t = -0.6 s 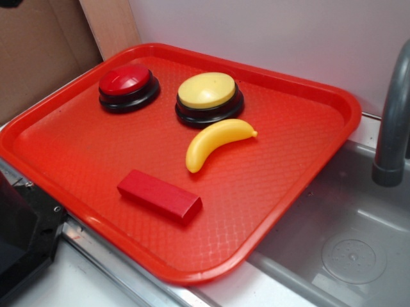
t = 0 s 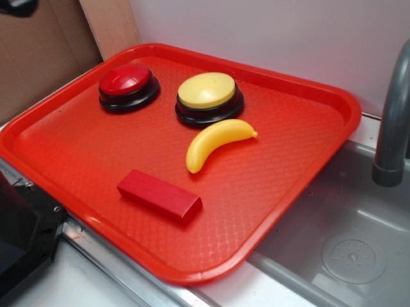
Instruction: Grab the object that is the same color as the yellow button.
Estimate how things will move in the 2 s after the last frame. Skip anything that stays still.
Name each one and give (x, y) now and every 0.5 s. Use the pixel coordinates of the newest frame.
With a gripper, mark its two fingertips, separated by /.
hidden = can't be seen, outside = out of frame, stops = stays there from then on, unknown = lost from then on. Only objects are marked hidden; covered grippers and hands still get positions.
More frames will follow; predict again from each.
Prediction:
black robot gripper: (0, 3)/(23, 15) (95, 56)/(136, 64) (170, 109)/(213, 120) (192, 139)/(230, 154) (195, 143)/(222, 155)

